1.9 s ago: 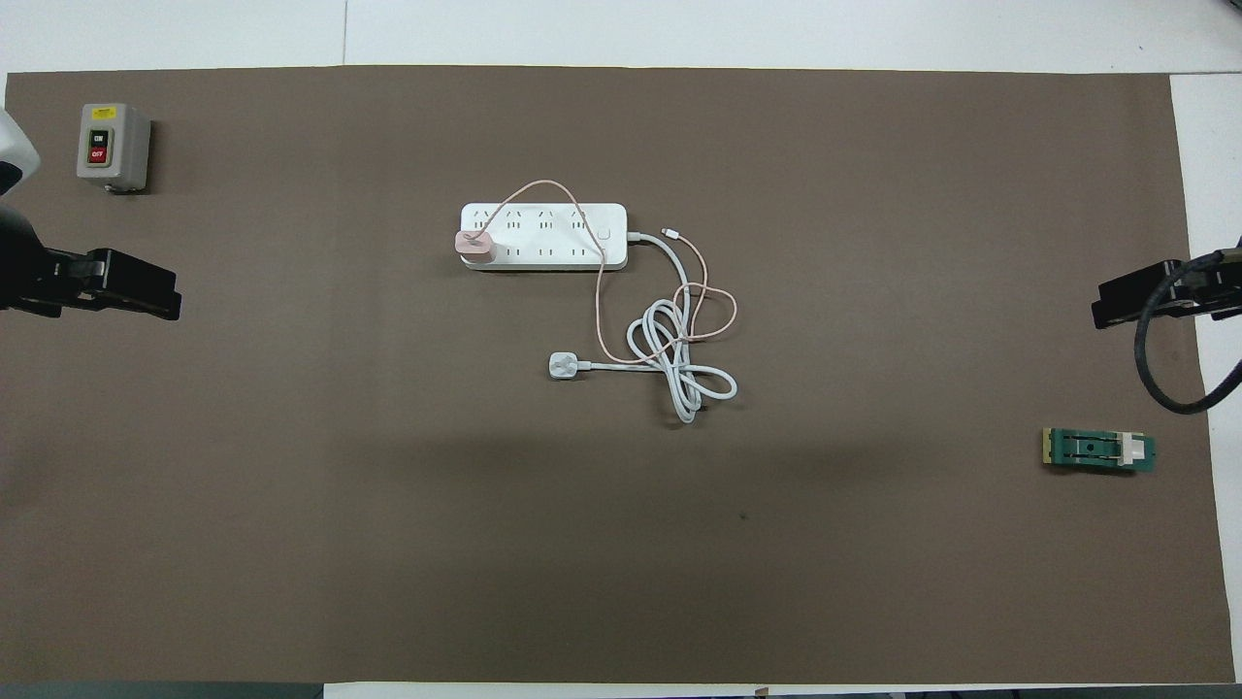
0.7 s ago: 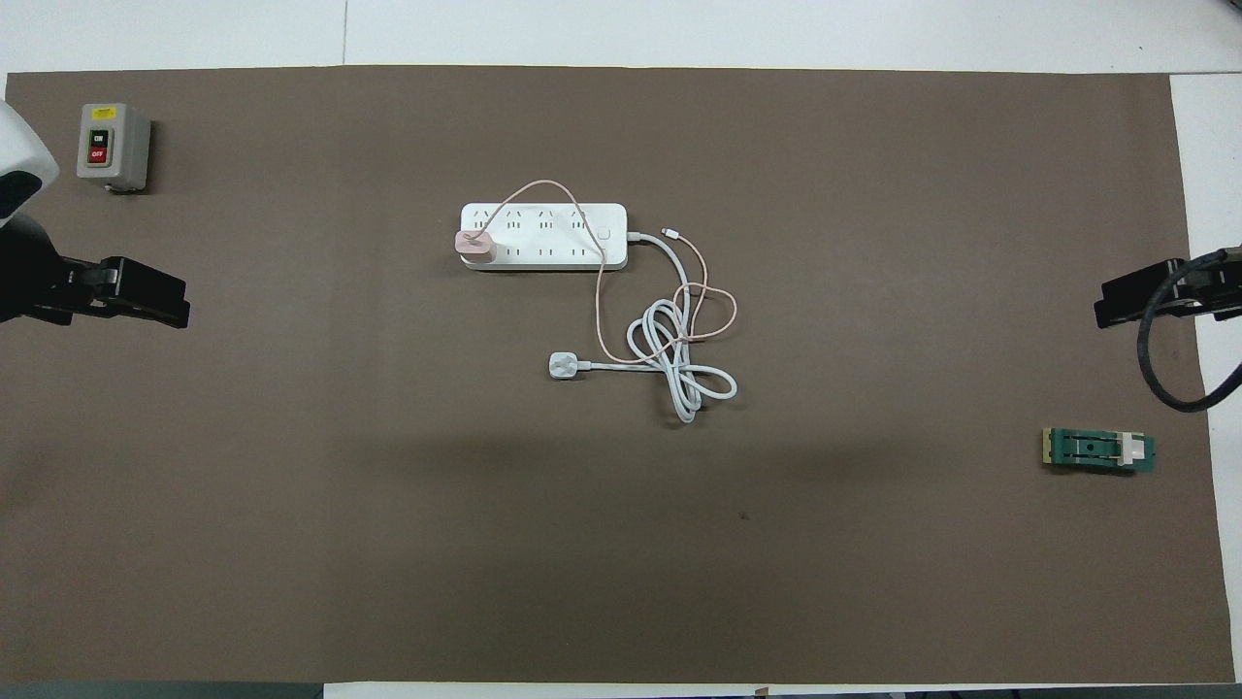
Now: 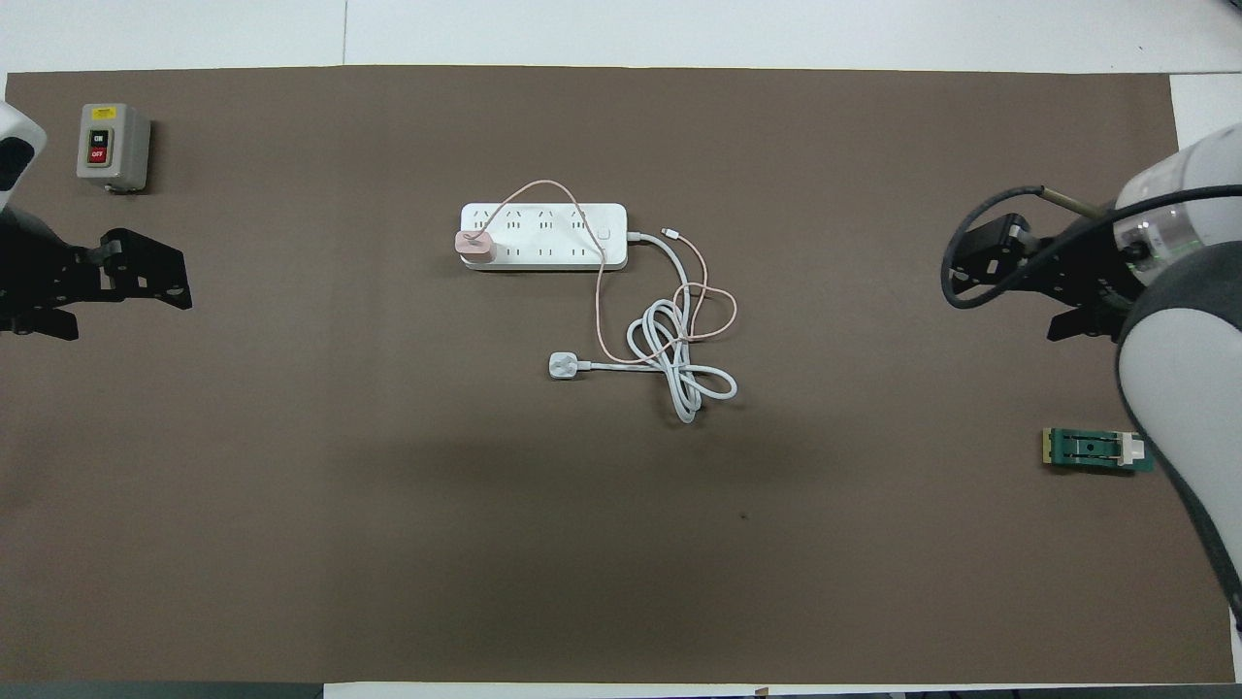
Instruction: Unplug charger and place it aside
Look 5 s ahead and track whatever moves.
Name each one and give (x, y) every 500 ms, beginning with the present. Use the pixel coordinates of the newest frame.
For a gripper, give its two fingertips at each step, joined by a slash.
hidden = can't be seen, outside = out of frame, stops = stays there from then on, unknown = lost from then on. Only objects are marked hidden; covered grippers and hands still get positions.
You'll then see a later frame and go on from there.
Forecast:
robot's left gripper: (178, 296)/(71, 326) (305, 235)/(239, 299) (351, 194)/(329, 267) (402, 172)/(398, 244) (446, 191)/(445, 260) (456, 200)/(454, 269) (457, 202)/(455, 270) (458, 202)/(456, 267) (458, 203)/(457, 265) (462, 209)/(460, 266) (472, 219)/(470, 267)
robot's right gripper: (1049, 326)/(957, 285) (885, 309)/(824, 244) (745, 287)/(717, 210) (664, 258)/(656, 186) (614, 257)/(605, 193) (594, 263)/(585, 200) stops

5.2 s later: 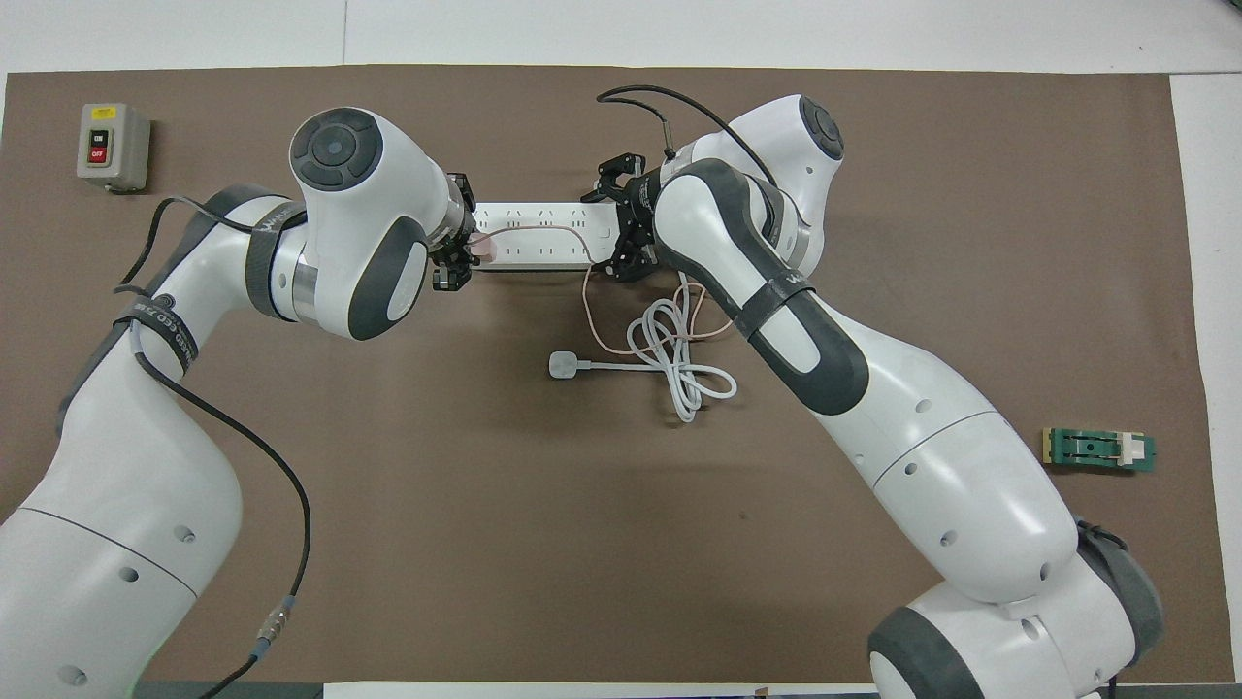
pink charger with cable: (473, 245) (473, 244) (460, 239) (389, 229) (272, 225) (188, 247) (201, 284) (229, 311) (247, 332) stops
robot's left gripper: (471, 234)/(470, 257) (472, 234)/(470, 257) (458, 228)/(455, 251) (389, 217)/(383, 242) (283, 214)/(273, 238) (196, 237)/(183, 259) (179, 267)/(161, 288) (177, 239)/(116, 294) (141, 255)/(51, 292) (104, 299)/outside (122, 315)/(7, 324)
robot's right gripper: (597, 265)/(587, 204) (597, 265)/(587, 204) (597, 265)/(587, 204) (597, 265)/(587, 204) (599, 266)/(590, 203) (613, 244)/(602, 176) (680, 235)/(663, 156) (784, 239)/(748, 153) (935, 253)/(868, 180) (1146, 250)/(1041, 222) outside/(1140, 317)

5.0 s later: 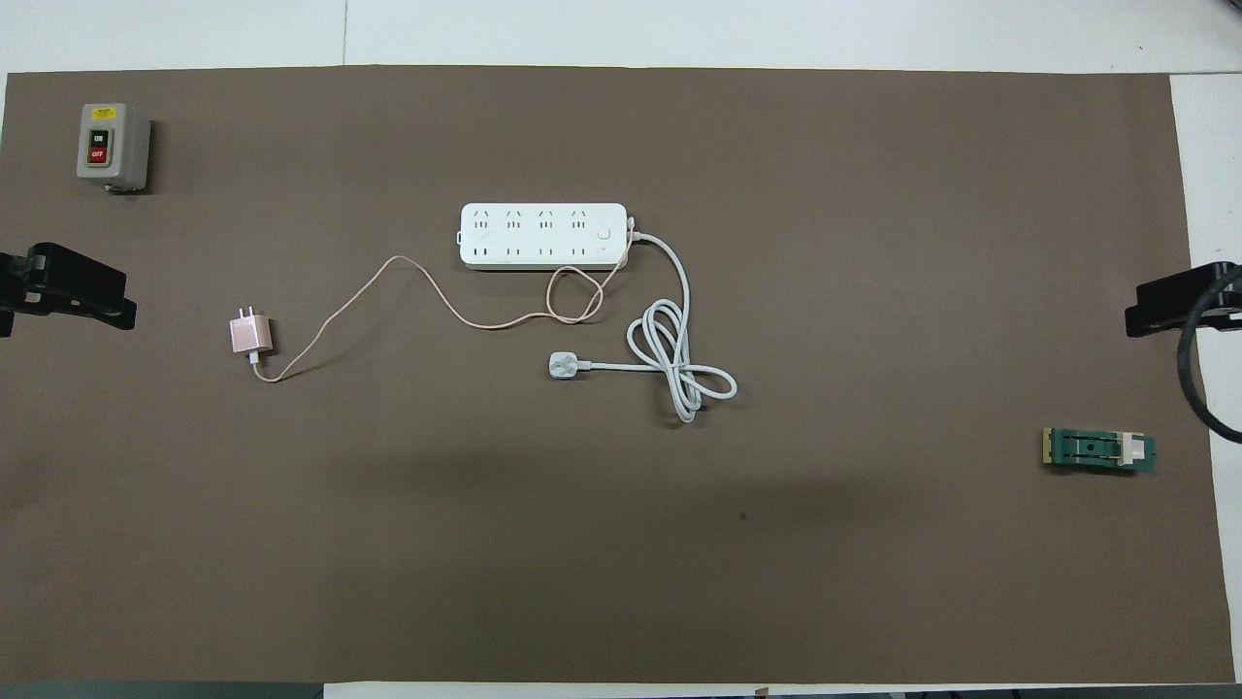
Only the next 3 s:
robot's left gripper: (121, 315)/(6, 324) (118, 332)/(2, 328) (123, 328)/(10, 323) (137, 327)/(25, 320) (161, 308)/(54, 302) (190, 314)/(89, 307) (185, 308)/(83, 301)
robot's right gripper: outside/(1139, 321) outside/(1139, 330) outside/(1150, 335) outside/(1136, 336) (1240, 338)/(1123, 338) (1238, 341)/(1122, 340) (1218, 348)/(1105, 349)

